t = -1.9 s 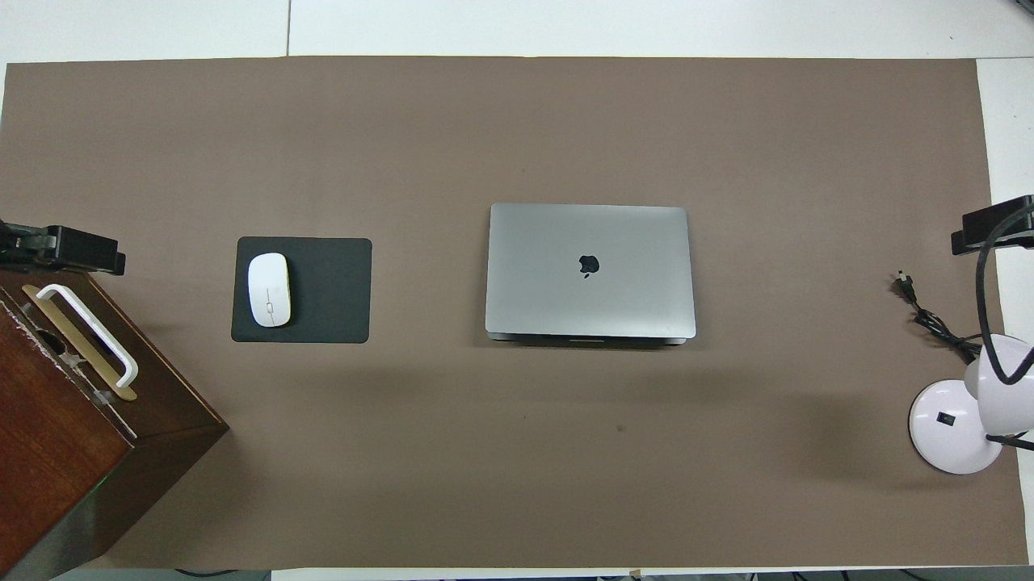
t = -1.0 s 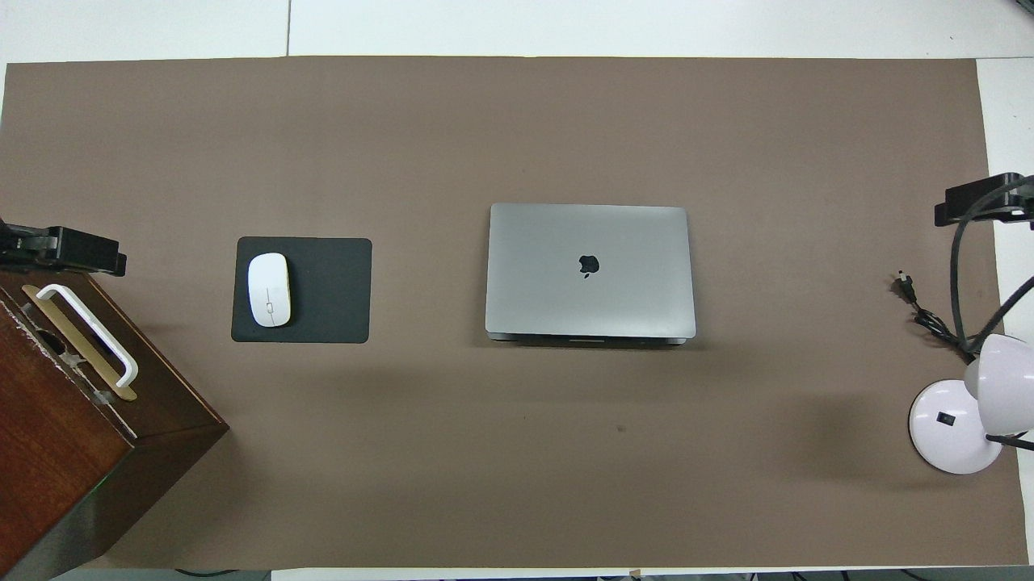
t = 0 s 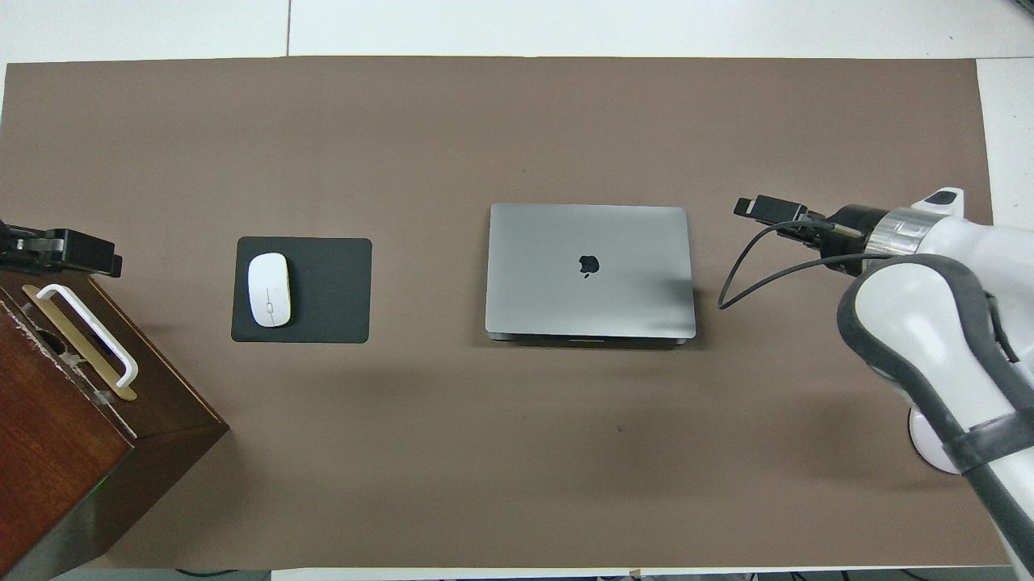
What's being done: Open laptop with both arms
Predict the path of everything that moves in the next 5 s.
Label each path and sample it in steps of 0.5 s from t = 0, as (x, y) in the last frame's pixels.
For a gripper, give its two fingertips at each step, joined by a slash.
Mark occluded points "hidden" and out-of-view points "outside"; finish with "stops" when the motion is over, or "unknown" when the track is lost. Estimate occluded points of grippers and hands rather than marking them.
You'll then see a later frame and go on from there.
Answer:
robot's left gripper: (112, 265)/(30, 265) (74, 255)/(72, 255) (122, 239)/(121, 239) (231, 275)/(230, 274) (310, 307)/(310, 307) (380, 324)/(379, 324) (442, 329)/(442, 328) (467, 339)/(467, 339) (479, 322)/(479, 322) (488, 315)/(488, 314) (493, 310)/(493, 310)
robot's right gripper: (782, 224)/(741, 205) (721, 283)/(688, 256) (673, 344)/(646, 312) (654, 372)/(632, 335) (655, 376)/(633, 339) (647, 372)/(624, 334) (638, 361)/(614, 323) (637, 348)/(615, 309) (637, 339)/(615, 300) (640, 324)/(619, 284) (631, 305)/(611, 263)

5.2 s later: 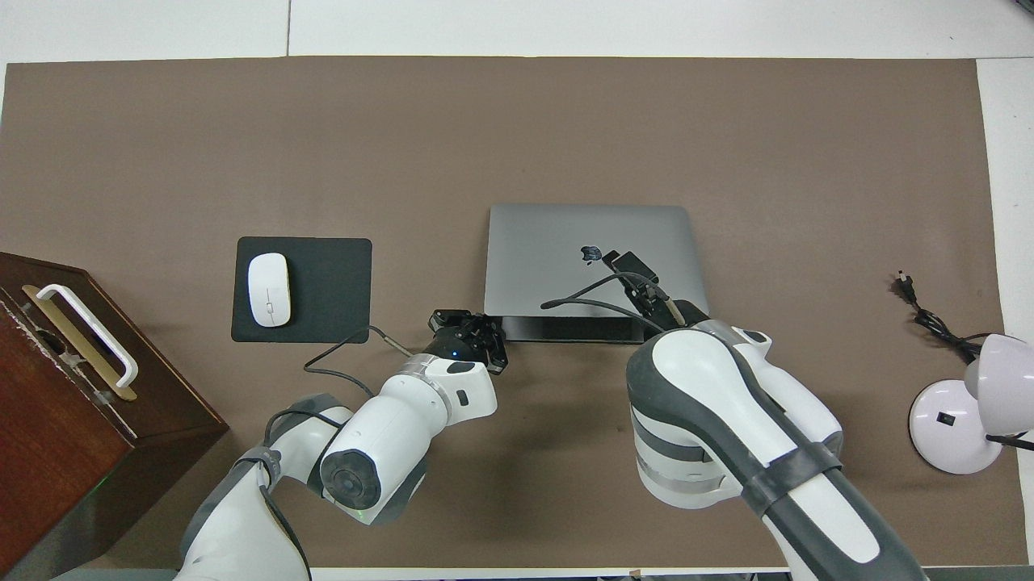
silver laptop: (593, 274) (594, 273) (593, 270) (595, 251) (595, 241) stops
robot's left gripper: (493, 310)/(493, 310) (493, 310)/(493, 310) (493, 310)/(493, 310) (493, 310)/(493, 310) (493, 310)/(493, 310) (493, 310)/(493, 310) (493, 310)/(493, 310) (492, 309)/(492, 309) (478, 298)/(477, 298) (437, 299)/(437, 299) (390, 296)/(390, 296)
robot's right gripper: (627, 298)/(608, 256) (616, 273)/(598, 230) (606, 223)/(590, 176) (613, 171)/(596, 122) (615, 157)/(596, 109) (614, 143)/(595, 94) (566, 174)/(547, 123) (495, 250)/(464, 207) (511, 174)/(462, 141) (610, 122)/(554, 110) (734, 139)/(673, 144)

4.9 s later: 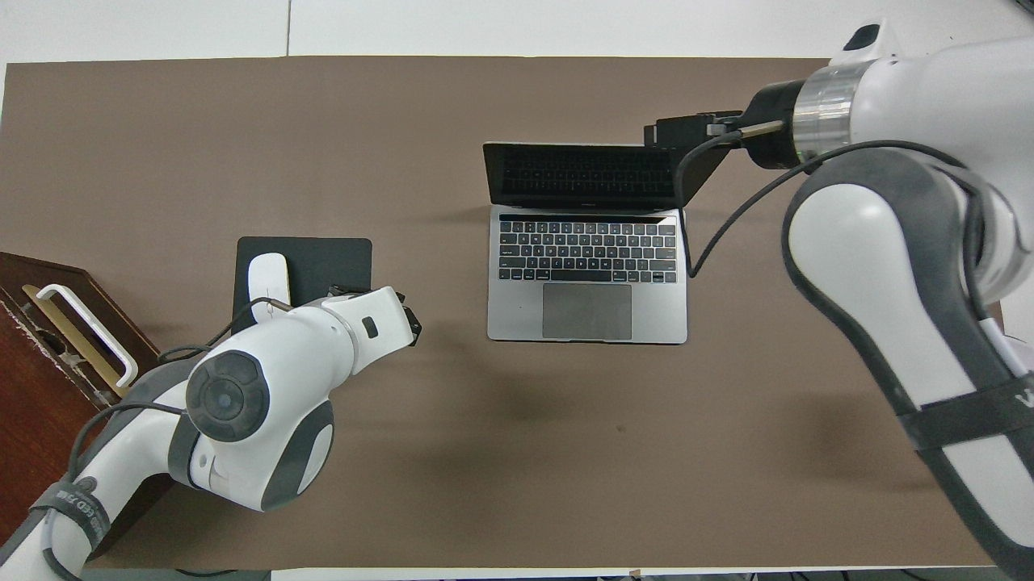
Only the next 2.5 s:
robot's left gripper: (399, 297)/(398, 297) (336, 281)/(315, 274) (244, 285)/(172, 274) (151, 283)/(72, 281) (103, 266)/(13, 271) (94, 273)/(2, 279)
robot's right gripper: (711, 133)/(651, 135) (874, 193)/(803, 201) (970, 256)/(884, 244) (990, 268)/(904, 261) (1023, 260)/(929, 256) (1026, 261)/(931, 257)

